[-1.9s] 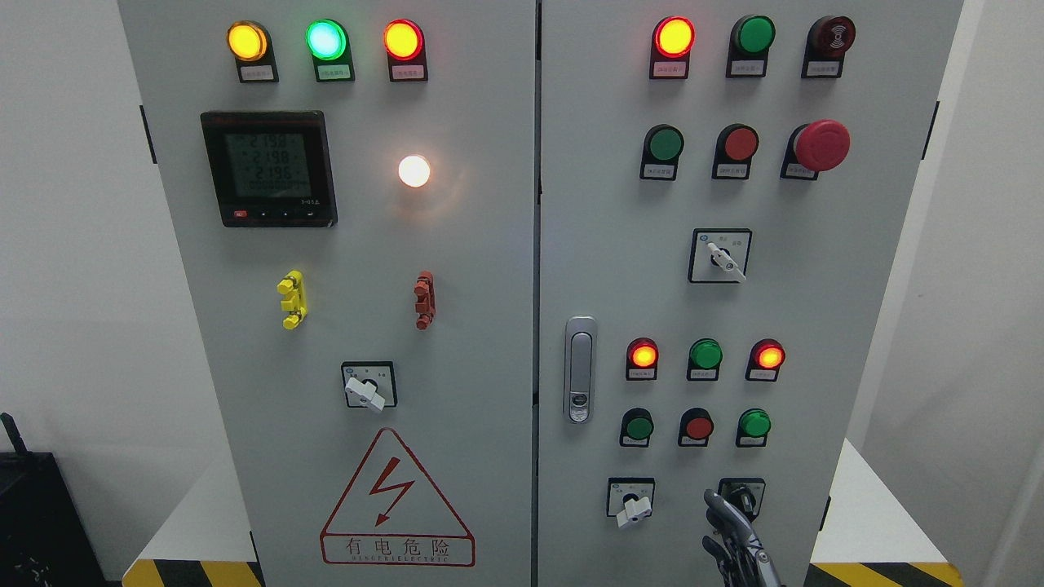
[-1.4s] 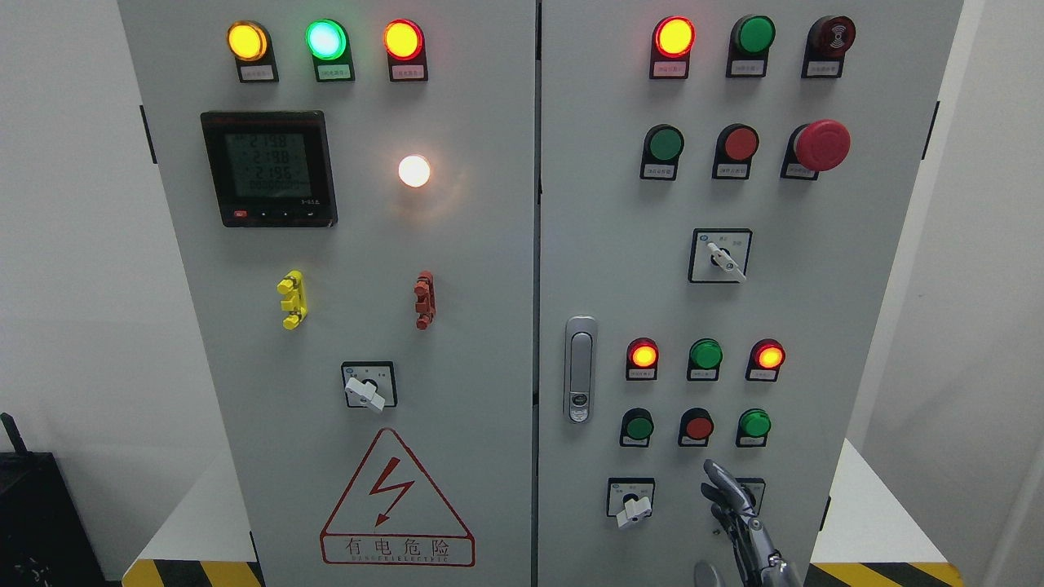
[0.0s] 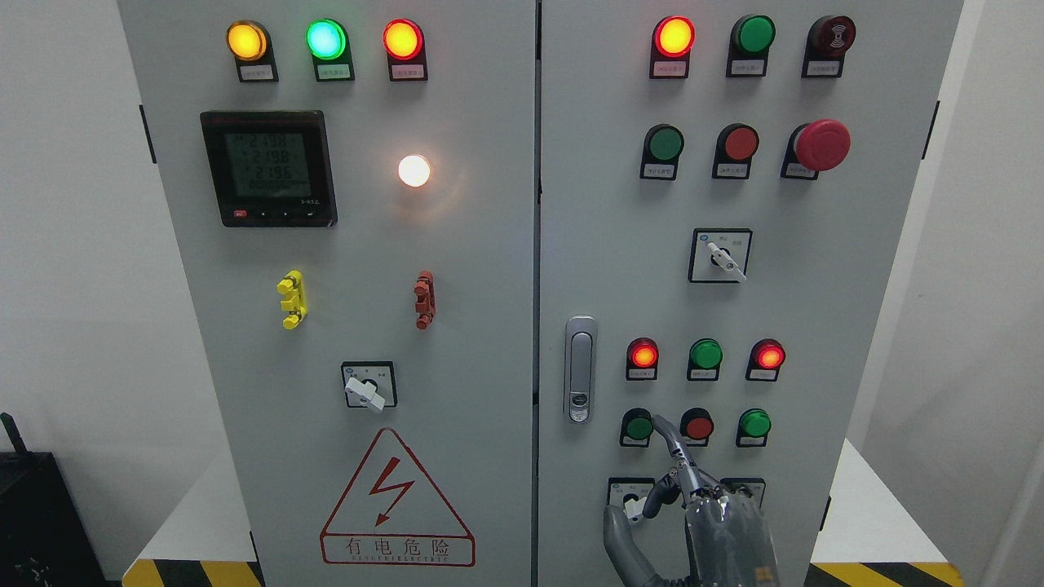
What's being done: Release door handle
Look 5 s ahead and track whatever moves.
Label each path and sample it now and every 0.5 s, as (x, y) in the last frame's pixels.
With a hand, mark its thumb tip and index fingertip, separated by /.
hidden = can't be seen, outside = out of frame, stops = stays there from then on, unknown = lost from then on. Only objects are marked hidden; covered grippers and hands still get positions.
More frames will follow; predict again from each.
five-fingered robot hand: (612, 509)/(656, 419) (594, 501)/(636, 410) (576, 492)/(617, 402) (558, 484)/(597, 393) (543, 490)/(577, 398) stops

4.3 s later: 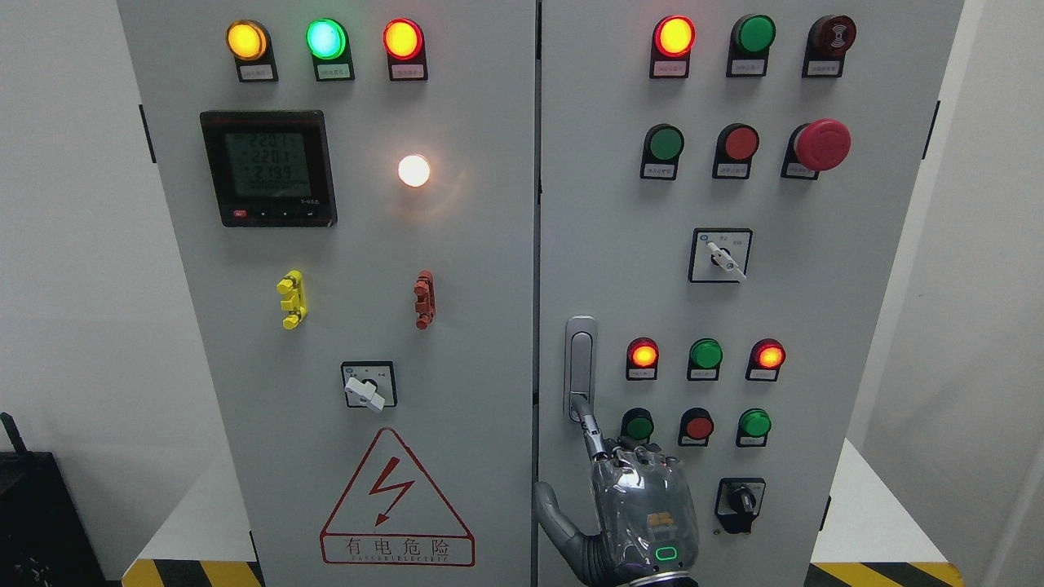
robot's right hand: (577, 489) (576, 489) (576, 493) (578, 495) (578, 497) (579, 503) stops

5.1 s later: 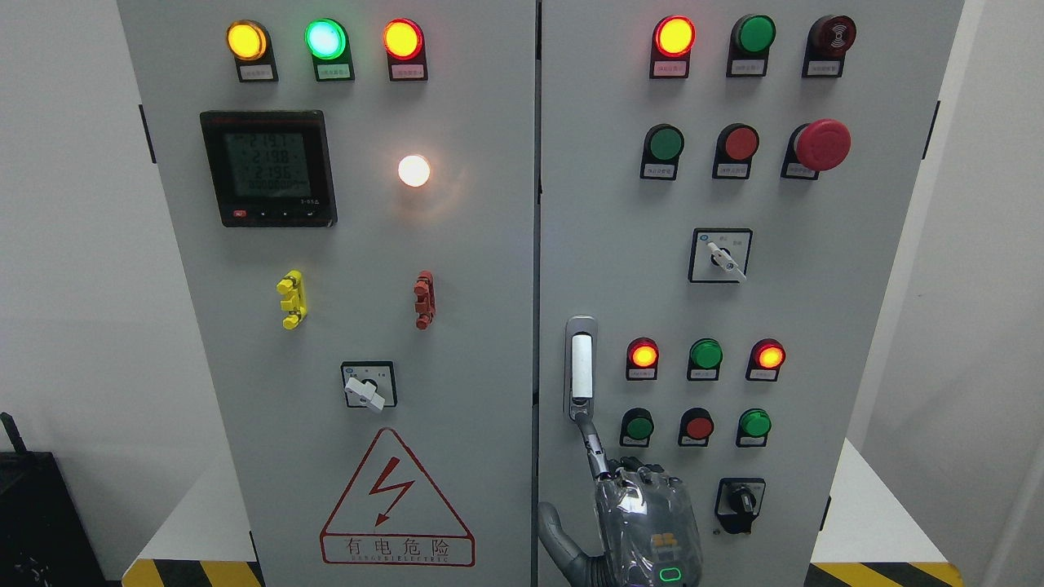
five-fingered robot hand: (545, 504)/(579, 414) (548, 501)/(579, 419) (548, 506)/(581, 457) (548, 509)/(587, 489) (553, 495)/(599, 490) (558, 469)/(608, 470) (560, 445)/(610, 446) (561, 422)/(612, 422) (557, 406)/(610, 408) (555, 401)/(607, 405) (560, 397)/(607, 404)

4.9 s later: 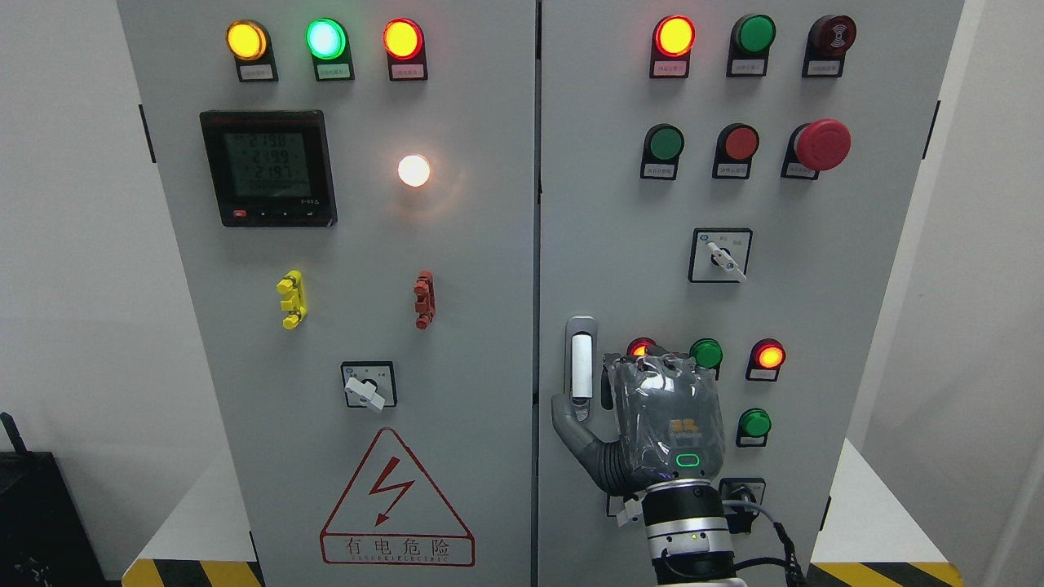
five-fingered robot hand: (559, 398)/(607, 404) (563, 395)/(608, 403) (564, 395)/(613, 403) (568, 392)/(615, 403) (572, 391)/(617, 404) (576, 390)/(620, 405) (581, 391)/(624, 405) (586, 392)/(627, 406) (590, 393)/(632, 405) (594, 391)/(636, 402) (599, 387)/(641, 398)

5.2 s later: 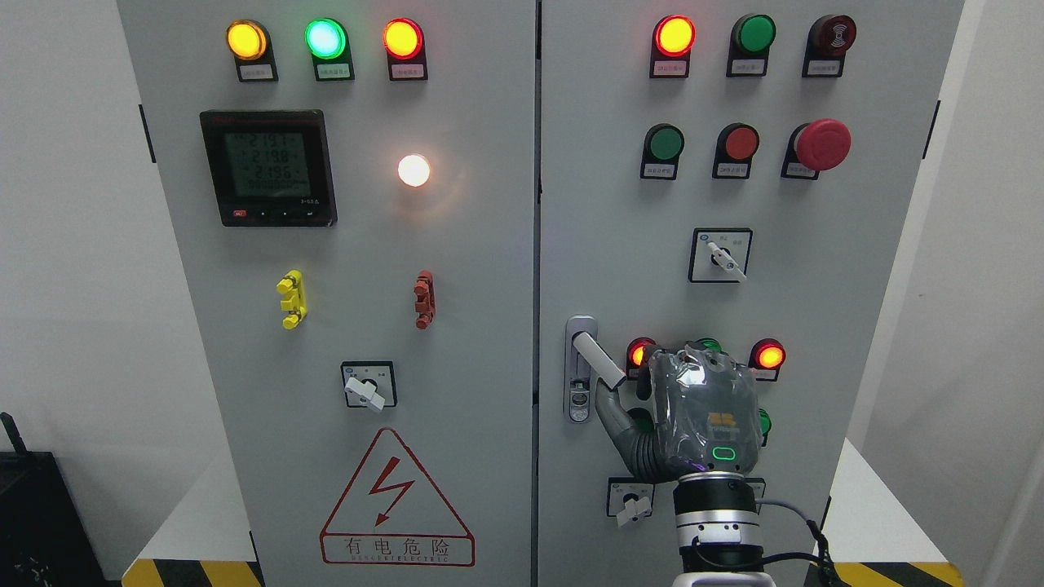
five-fingered robot hand: (602, 385)/(643, 396) (605, 382)/(646, 391) (607, 380)/(647, 390) (609, 378)/(648, 388) (611, 375)/(650, 385) (613, 373)/(652, 382) stops

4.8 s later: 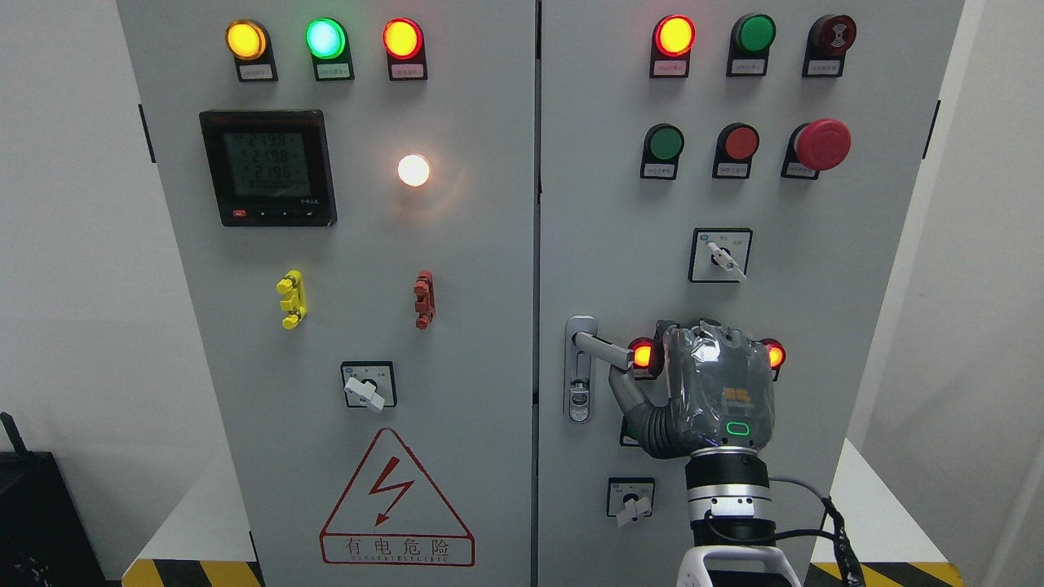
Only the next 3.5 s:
five-fingered robot hand: (617, 369)/(654, 373) (618, 370)/(656, 378) (620, 372)/(657, 383) (614, 392)/(649, 404) (608, 413)/(641, 425) (648, 440)/(679, 427) (701, 469)/(728, 424) (732, 486)/(759, 422)

